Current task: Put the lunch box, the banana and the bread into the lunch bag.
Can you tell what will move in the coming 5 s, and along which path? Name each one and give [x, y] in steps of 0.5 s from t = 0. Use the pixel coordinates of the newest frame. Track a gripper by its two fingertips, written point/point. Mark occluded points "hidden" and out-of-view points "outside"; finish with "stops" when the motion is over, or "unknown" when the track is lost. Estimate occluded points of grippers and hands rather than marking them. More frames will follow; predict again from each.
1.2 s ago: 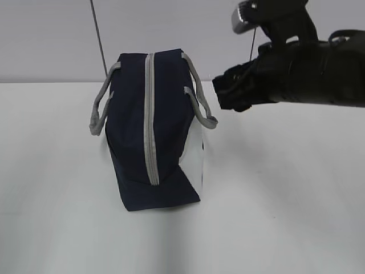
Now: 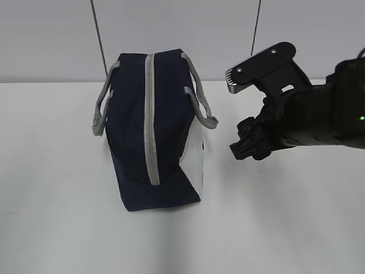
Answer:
robot's right gripper: [243, 138]/[268, 121] [249, 161]/[274, 138] [340, 186]/[362, 151] outside stops

